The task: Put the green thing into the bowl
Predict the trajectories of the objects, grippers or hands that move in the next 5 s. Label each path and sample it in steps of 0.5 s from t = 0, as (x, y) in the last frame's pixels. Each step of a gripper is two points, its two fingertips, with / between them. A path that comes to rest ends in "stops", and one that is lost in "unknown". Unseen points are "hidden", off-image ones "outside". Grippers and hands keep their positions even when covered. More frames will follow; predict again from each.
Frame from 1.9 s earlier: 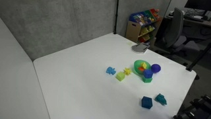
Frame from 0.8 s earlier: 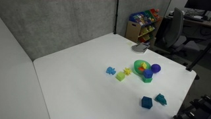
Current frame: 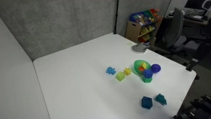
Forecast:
teal toy animal: (161, 99) (161, 99) (161, 99) (161, 99) (161, 99) (161, 99) (161, 99) (161, 99) (161, 99) (161, 93) (160, 86)
gripper: (202, 54)/(193, 64) (189, 65)/(179, 72) (179, 76)/(170, 82) (175, 83)/(167, 90) (175, 85)/(167, 92) (172, 88)/(164, 94) (166, 90)/(159, 96) (165, 92)/(157, 98) (163, 93)/(155, 99) (161, 94)/(156, 97) (160, 84)/(156, 87)

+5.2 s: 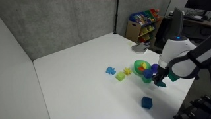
teal toy animal: (160, 83) (159, 72) (155, 64) (148, 63) (142, 63) (138, 67) stops
gripper: (160, 82)/(156, 84) (160, 71)/(155, 73) (155, 63)/(150, 64) (149, 62)/(145, 63) (144, 62)/(140, 63) (147, 61)/(137, 63) (151, 57)/(141, 59) (157, 57)/(148, 60) (168, 57)/(158, 60) (182, 46)/(172, 50) (200, 33)/(188, 37)

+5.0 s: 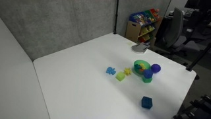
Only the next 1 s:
gripper: (200, 33)/(188, 37) outside/(208, 29) outside

